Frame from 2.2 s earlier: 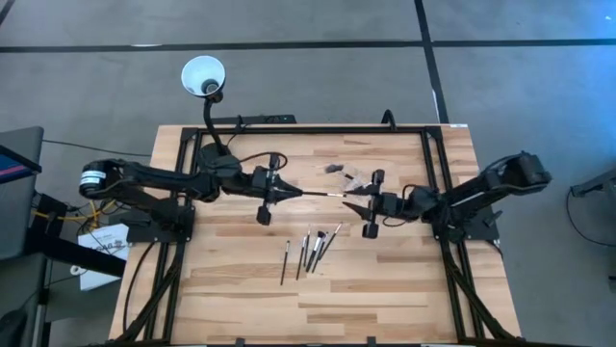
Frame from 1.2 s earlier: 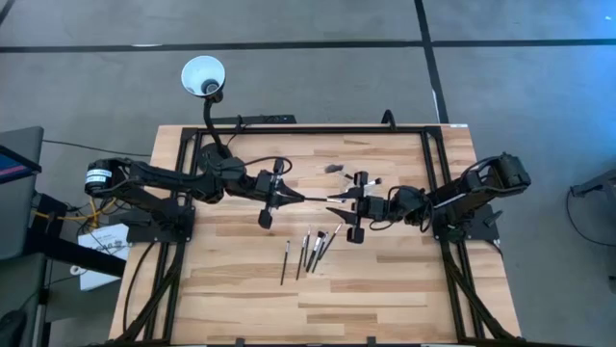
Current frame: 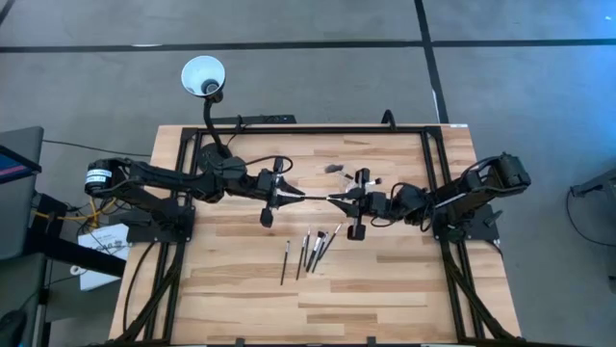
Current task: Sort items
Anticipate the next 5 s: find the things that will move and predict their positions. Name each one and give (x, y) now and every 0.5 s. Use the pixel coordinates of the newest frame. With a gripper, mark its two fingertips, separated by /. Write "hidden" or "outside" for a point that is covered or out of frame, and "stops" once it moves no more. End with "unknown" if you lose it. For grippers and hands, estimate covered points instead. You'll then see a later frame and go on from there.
black makeup brush with long silver ferrule: (322, 199) (350, 184) (377, 192) stops
long slim makeup brush: (330, 241) (330, 241) (330, 241) (330, 241) (330, 241) (330, 241) (330, 241) (330, 241) (328, 239) (320, 229) (312, 220)
robot's left gripper: (305, 194)/(304, 198) (305, 186)/(304, 197) (305, 187)/(304, 197) (305, 187)/(304, 197) (305, 187)/(304, 197) (297, 210)/(295, 218) (292, 200)/(293, 208) (292, 194)/(294, 202) (292, 191)/(294, 200) (291, 188)/(293, 196) (297, 199)/(297, 207)
robot's right gripper: (329, 199)/(329, 198) (350, 173)/(350, 173) (383, 186)/(383, 185) (382, 191)/(384, 190) (375, 190)/(381, 185) (353, 198)/(357, 190) (341, 240)/(341, 231) (336, 235)/(335, 228) (336, 235)/(334, 228) (334, 234)/(333, 233) (328, 222)/(328, 222)

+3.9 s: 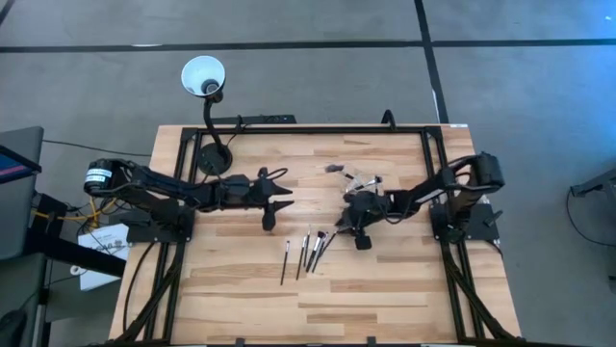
long slim makeup brush: (330, 241) (322, 231) (314, 222) (308, 214) (304, 210) (301, 207) (303, 205) (310, 199) (316, 194) (316, 193) (315, 200)
thick black makeup brush: (315, 251) (310, 248) (306, 246) stops
robot's left gripper: (292, 193)/(294, 201) (291, 188)/(293, 196) (297, 198)/(297, 206) (298, 206)/(298, 212) (299, 204)/(299, 211) (298, 206)/(299, 209) (298, 207)/(298, 208) (301, 201)/(301, 202) (307, 194)/(306, 195) (307, 187)/(307, 189) (307, 199)/(307, 200)
robot's right gripper: (337, 234)/(336, 227) (334, 234)/(333, 232) (330, 229)/(329, 228) (321, 208)/(321, 207) (320, 207)/(320, 207) (319, 207)/(319, 206) (316, 207)/(316, 204) (331, 201)/(332, 196) (373, 192)/(377, 186) (347, 195)/(348, 189) (332, 195)/(333, 189)

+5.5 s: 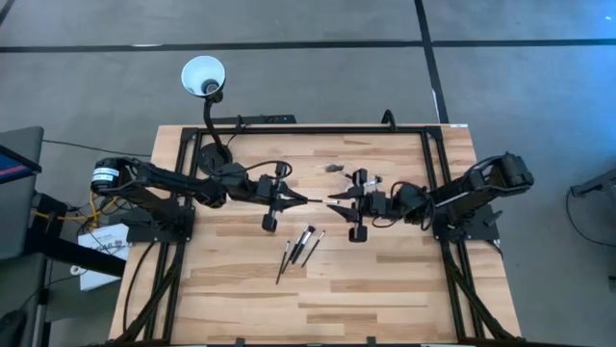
long slim makeup brush: (317, 200) (317, 200) (317, 200) (334, 186) (359, 180) (370, 180) (366, 180) stops
robot's left gripper: (308, 200)/(308, 201) (308, 200)/(308, 201) (308, 198)/(308, 202) (309, 194)/(308, 202) (309, 194)/(308, 202) (309, 194)/(308, 202) (309, 194)/(308, 202) (309, 194)/(308, 202) (303, 212)/(302, 219) (301, 214)/(301, 220) (301, 204)/(301, 210)
robot's right gripper: (328, 204)/(328, 197) (328, 202)/(328, 198) (327, 201)/(327, 200) (332, 184)/(333, 183) (365, 177)/(366, 176) (371, 176)/(372, 175) (364, 177)/(366, 176) (362, 179)/(365, 176) (356, 183)/(360, 178) (335, 212)/(335, 203) (321, 234)/(319, 225)

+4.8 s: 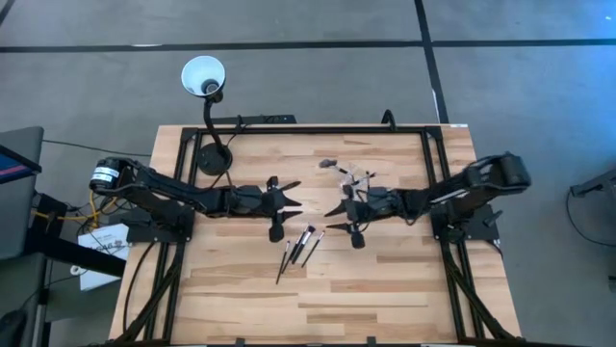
small-tipped black makeup brush: (314, 249) (314, 249) (314, 249) (313, 249) (313, 250) (309, 244) (305, 239) (302, 234) (302, 225) (302, 209) (302, 204)
robot's left gripper: (301, 205)/(301, 211) (301, 204)/(301, 210) (284, 210)/(285, 216) (283, 203)/(284, 208) (288, 214)/(288, 219) (297, 228)/(296, 239) (300, 230)/(300, 239) (300, 230)/(301, 234) (301, 226)/(301, 227) (304, 206)/(304, 207) (300, 204)/(300, 205)
robot's right gripper: (326, 226)/(325, 217) (311, 247)/(307, 239) (315, 250)/(312, 244) (319, 248)/(316, 242) (316, 246)/(315, 245) (307, 239)/(307, 239) (304, 233)/(304, 233) (303, 233)/(302, 232) (300, 228)/(299, 227) (334, 207)/(334, 203) (327, 205)/(327, 200)

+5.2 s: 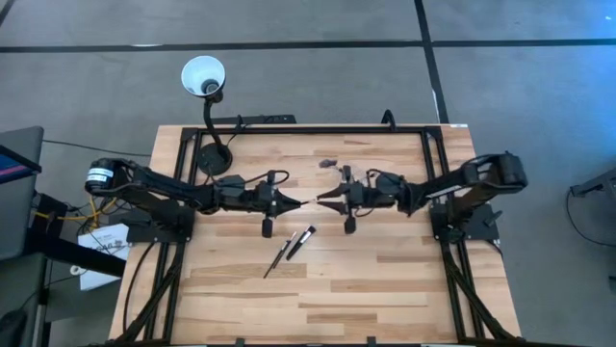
small-tipped black makeup brush: (301, 204) (301, 207) (303, 207) (304, 207) (336, 185) (362, 175) (353, 175) (347, 174) stops
robot's left gripper: (300, 204)/(300, 206) (300, 206)/(300, 207) (300, 206)/(300, 207) (300, 202)/(300, 207) (300, 202)/(300, 208) (300, 202)/(300, 208) (300, 202)/(300, 208) (300, 202)/(300, 208) (296, 214)/(296, 220) (279, 232)/(279, 237) (280, 236)/(281, 241)
robot's right gripper: (317, 202)/(317, 198) (306, 209)/(306, 205) (306, 206)/(306, 205) (306, 206)/(306, 205) (326, 188)/(327, 186) (363, 168)/(363, 167) (352, 164)/(353, 164) (345, 169)/(347, 167) (344, 170)/(347, 166) (341, 183)/(343, 178) (335, 173)/(336, 168)

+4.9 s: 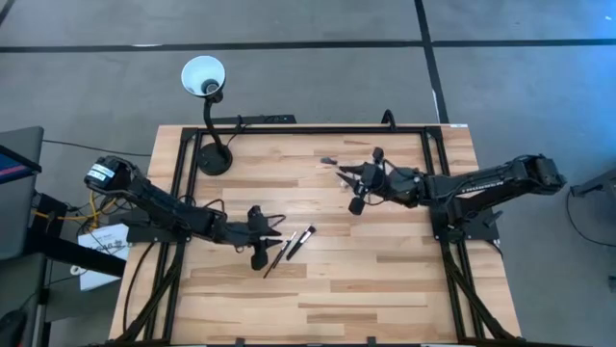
thin black makeup brush: (276, 259) (276, 259) (276, 257) (275, 245) (273, 233) (274, 223) (279, 217) (280, 214) (280, 212) (281, 209) (302, 188)
robot's left gripper: (281, 235)/(282, 241) (278, 251)/(280, 256) (278, 247)/(280, 250) (280, 238)/(280, 238) (283, 222)/(283, 222) (286, 211)/(286, 211) (283, 210)/(284, 211) (284, 208)/(284, 209) (284, 205)/(284, 205) stops
robot's right gripper: (337, 174)/(339, 169) (334, 159)/(337, 154) (337, 154)/(339, 149) (337, 161)/(338, 155) (330, 182)/(330, 176) (306, 198)/(305, 192) (299, 209)/(298, 199) (289, 210)/(287, 202) (288, 206)/(287, 202) (288, 204)/(287, 203) (305, 189)/(305, 189)

